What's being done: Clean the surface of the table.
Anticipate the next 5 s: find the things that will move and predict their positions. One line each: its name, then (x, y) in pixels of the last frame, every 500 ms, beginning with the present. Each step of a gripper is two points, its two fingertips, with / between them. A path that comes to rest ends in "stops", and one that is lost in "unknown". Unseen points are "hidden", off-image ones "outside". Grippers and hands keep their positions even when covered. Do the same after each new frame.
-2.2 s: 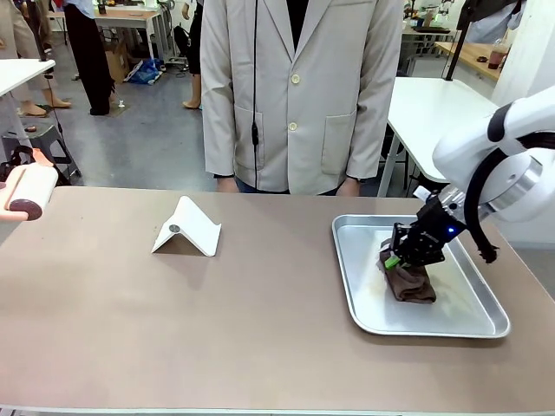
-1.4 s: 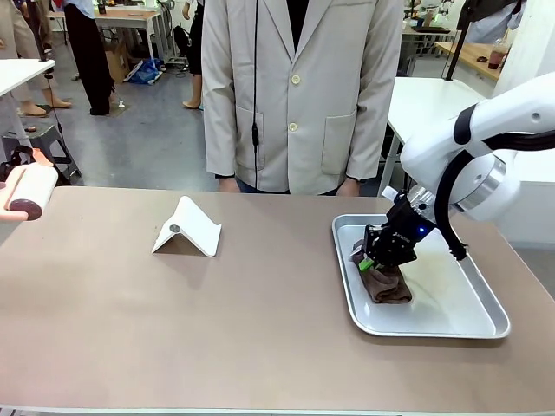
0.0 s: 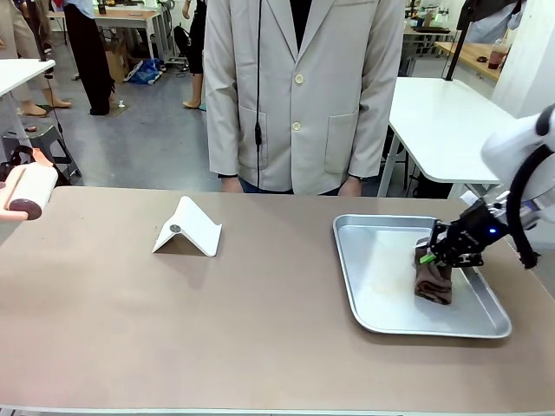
brown cloth: (433, 273) (457, 244) (480, 215) (497, 207) (493, 206) (489, 206) (470, 202) (450, 199) (374, 211) (318, 221) (300, 226)
pink lint roller with black handle: (12, 186) (12, 186) (12, 186) (12, 186) (12, 186) (15, 185) (29, 180) (42, 174) (91, 173) (129, 184) (148, 185)
yellow paper scrap: hidden hidden hidden hidden hidden hidden hidden (67, 224) (99, 288) (108, 303) (108, 303)
robot's left gripper: outside outside outside outside outside outside outside outside (59, 165)/(60, 174) (103, 177)/(101, 185) (133, 178)/(130, 184)
robot's right gripper: (426, 267)/(422, 263) (428, 216)/(428, 211) (481, 186)/(485, 180) (505, 190)/(509, 185) (502, 190)/(506, 184) (502, 190)/(506, 184) (501, 190)/(506, 184) (463, 180)/(466, 174) (369, 195)/(370, 189) (316, 205)/(315, 200) (297, 212)/(297, 207)

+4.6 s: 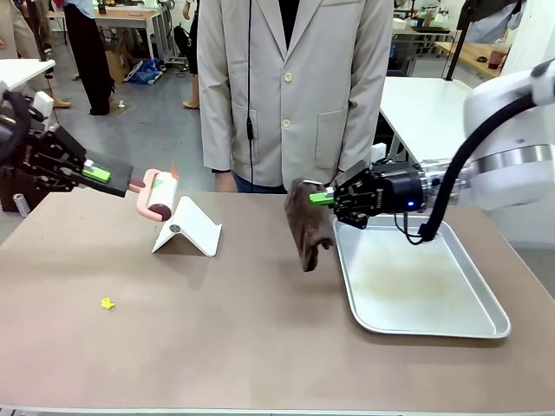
brown cloth: (308, 223) (298, 227) (293, 233) (285, 240) (279, 251) (278, 255) (278, 256) (278, 257) (279, 258) (280, 261) (285, 263)
pink lint roller with black handle: (135, 186) (151, 185) (166, 187) (188, 198) (199, 211) (200, 215) (199, 215) stops
robot's left gripper: (112, 180)/(110, 187) (133, 179)/(130, 185) (136, 180)/(133, 187) (172, 186)/(168, 191) (187, 201)/(181, 205) (190, 204)/(184, 207) (190, 205)/(183, 208) (187, 206)/(181, 209) (187, 207)/(181, 210) (191, 202)/(171, 216) (187, 195)/(161, 213)
robot's right gripper: (307, 208)/(306, 203) (297, 213)/(297, 208) (295, 216)/(294, 211) (284, 227)/(283, 222) (277, 237)/(275, 233) (277, 243)/(274, 239) (277, 243)/(275, 239) (278, 244)/(275, 239) (278, 244)/(275, 240) (286, 254)/(273, 231) (291, 257)/(273, 227)

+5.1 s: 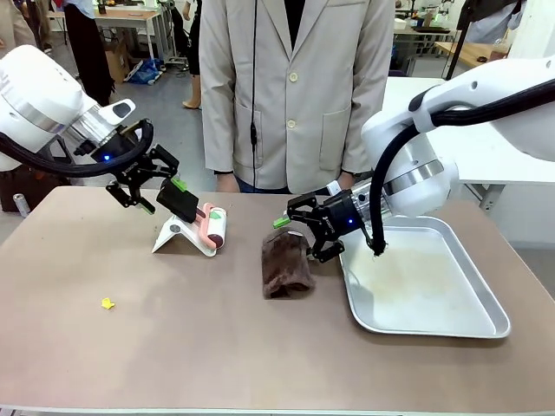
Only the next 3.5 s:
brown cloth: (286, 263) (304, 268) stops
robot's left gripper: (184, 191)/(156, 211) (151, 170)/(123, 194) (100, 154)/(83, 187) (34, 170)/(40, 214) outside/(3, 229) stops
robot's right gripper: (294, 258)/(275, 227) (326, 248)/(297, 223) (335, 224)/(311, 192) (352, 235)/(349, 192) (424, 243)/(448, 198) (435, 246)/(460, 203) stops

